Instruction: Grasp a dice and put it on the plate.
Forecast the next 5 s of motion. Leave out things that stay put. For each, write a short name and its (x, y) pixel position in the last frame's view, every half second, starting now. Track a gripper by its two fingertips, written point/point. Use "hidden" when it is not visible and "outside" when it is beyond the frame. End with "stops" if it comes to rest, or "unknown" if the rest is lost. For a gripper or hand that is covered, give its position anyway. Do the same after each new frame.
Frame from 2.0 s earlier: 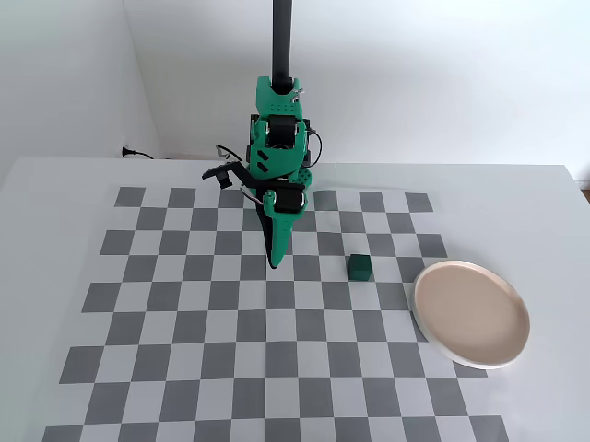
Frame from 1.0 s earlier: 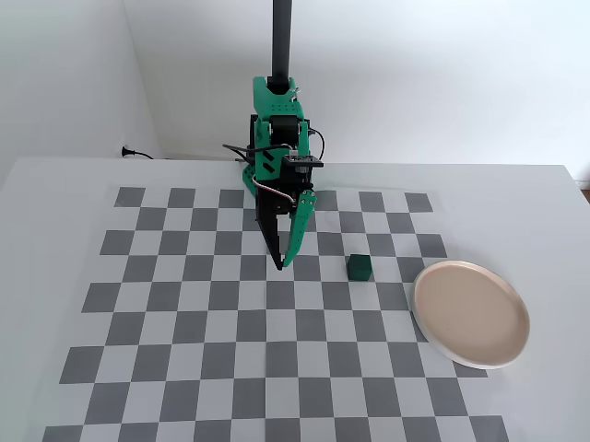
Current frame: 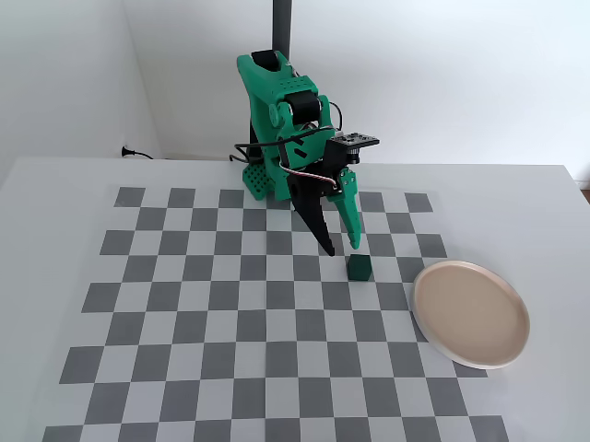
gripper: (335, 257)/(355, 251) (352, 243)/(370, 234) (352, 223)/(370, 211) (354, 241)/(373, 229) (357, 261)/(376, 249) (357, 270)/(375, 258) (353, 272)/(373, 260) (349, 270)/(369, 257) (348, 274)/(372, 258) (348, 281)/(372, 266) (350, 285)/(374, 270)

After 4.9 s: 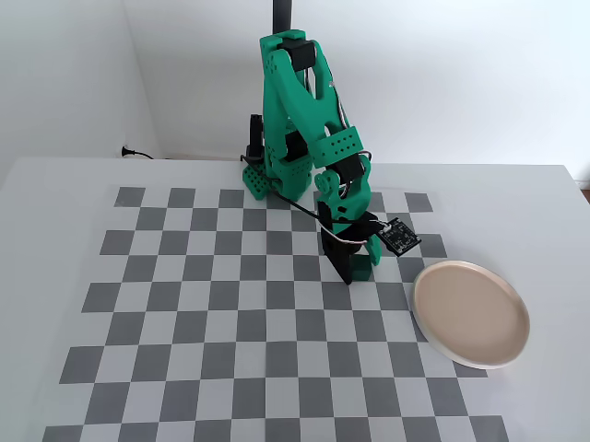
dark green cube: (360, 267) (360, 267) (360, 267) (358, 266) (358, 265) (376, 244) (413, 244) (454, 281) (477, 307) (477, 316) (477, 316)
gripper: (350, 285)/(374, 269) (351, 285)/(374, 270) (351, 285)/(374, 269) (349, 282)/(365, 272) (350, 281)/(362, 274) (368, 259)/(380, 251) (410, 255)/(422, 246) (447, 294)/(457, 283) (470, 320)/(481, 307) (467, 317)/(482, 300) (448, 251)/(448, 251)

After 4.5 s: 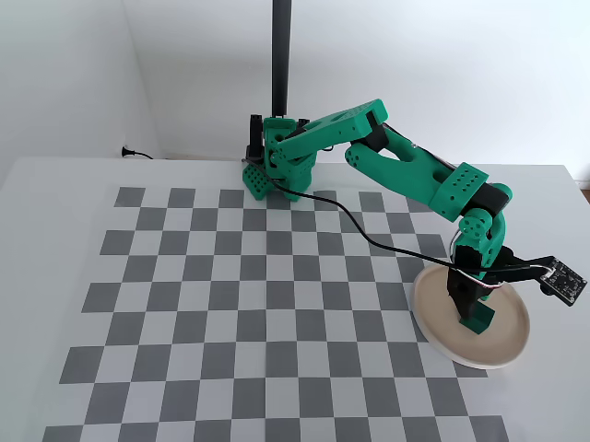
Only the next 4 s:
gripper: (467, 317)/(482, 300) (448, 251)/(448, 251) (399, 195)/(399, 194) (341, 208)/(341, 208) (317, 236)/(317, 236) (291, 256)/(291, 256) (277, 262)/(277, 262) (266, 262)/(266, 262) unknown

